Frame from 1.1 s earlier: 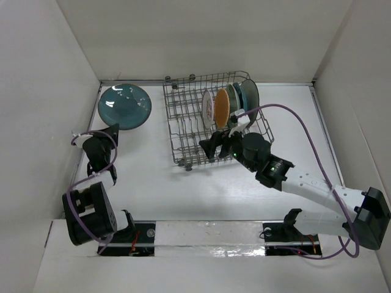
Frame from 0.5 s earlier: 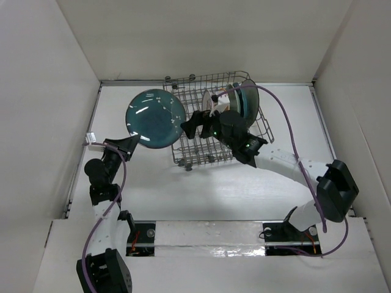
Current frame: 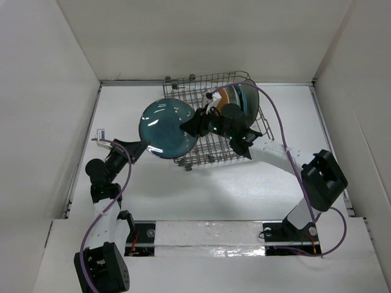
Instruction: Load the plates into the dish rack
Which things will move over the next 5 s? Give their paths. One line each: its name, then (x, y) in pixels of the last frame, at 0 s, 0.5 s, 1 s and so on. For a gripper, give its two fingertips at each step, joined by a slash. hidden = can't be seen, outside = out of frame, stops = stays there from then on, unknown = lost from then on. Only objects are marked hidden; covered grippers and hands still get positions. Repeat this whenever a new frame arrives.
large dark teal plate: (169, 128) (175, 124) (198, 107) (199, 105) (190, 105) (187, 109) (187, 112) stops
robot's left gripper: (148, 140)/(148, 139) (153, 137)/(159, 135) (138, 131)/(155, 131) (146, 135)/(148, 135) (142, 136)/(152, 136) (141, 136)/(152, 136) (140, 136)/(152, 136) (138, 136)/(152, 136) (134, 135)/(149, 135) (130, 134)/(145, 134) (127, 133)/(142, 134)
robot's right gripper: (181, 125)/(185, 123) (189, 118)/(189, 118) (211, 105)/(212, 105) (208, 102)/(210, 102) (198, 101)/(199, 100) (192, 104)/(193, 104) (181, 110)/(189, 108) (179, 100)/(198, 97) (211, 111)/(211, 111) (222, 134)/(230, 128) (267, 124)/(277, 122)

